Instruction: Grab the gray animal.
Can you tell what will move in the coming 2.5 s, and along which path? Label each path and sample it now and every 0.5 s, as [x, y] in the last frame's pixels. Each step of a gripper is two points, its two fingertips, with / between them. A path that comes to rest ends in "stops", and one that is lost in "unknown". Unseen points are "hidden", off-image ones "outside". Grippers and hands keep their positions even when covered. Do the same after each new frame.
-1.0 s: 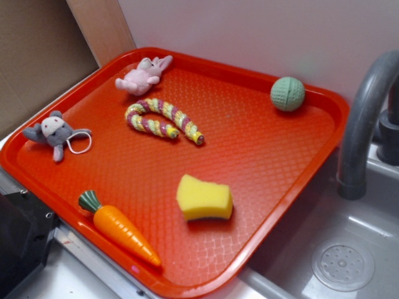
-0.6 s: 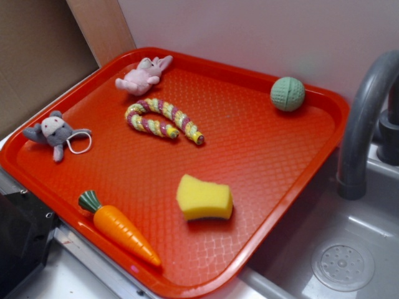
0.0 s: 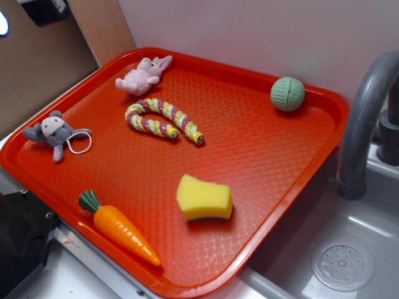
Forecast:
gray plush animal: [57, 133] [57, 133] [57, 135] [58, 137] [67, 105] [77, 46]
robot's right gripper: [8, 32]/[55, 20] [31, 88]/[74, 69] [36, 118]/[77, 101] [48, 141]/[87, 126] [69, 120]/[101, 114] [85, 29]/[113, 34]

